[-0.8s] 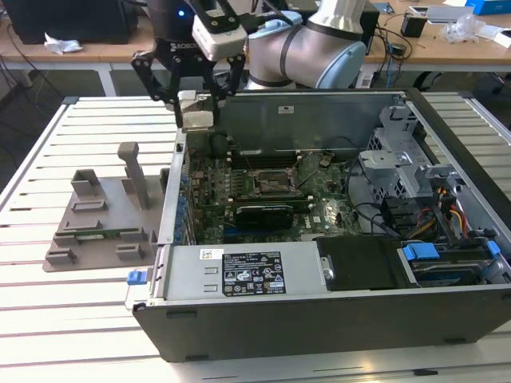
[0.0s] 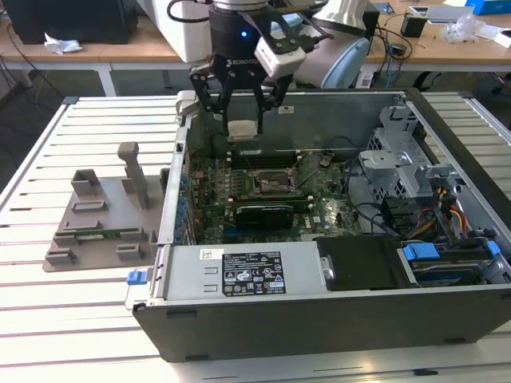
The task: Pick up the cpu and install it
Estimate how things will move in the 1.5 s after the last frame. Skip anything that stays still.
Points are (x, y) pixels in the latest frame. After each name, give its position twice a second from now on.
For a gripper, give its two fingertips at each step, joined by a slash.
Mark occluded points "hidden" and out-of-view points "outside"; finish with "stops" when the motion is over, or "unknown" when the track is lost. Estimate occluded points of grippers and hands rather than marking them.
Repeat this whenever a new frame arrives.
silver CPU chip: (243, 130) (259, 133) (271, 137) (279, 141)
gripper: (253, 131)/(224, 132) (267, 134)/(239, 136) (284, 138)/(257, 140) (290, 142)/(264, 144)

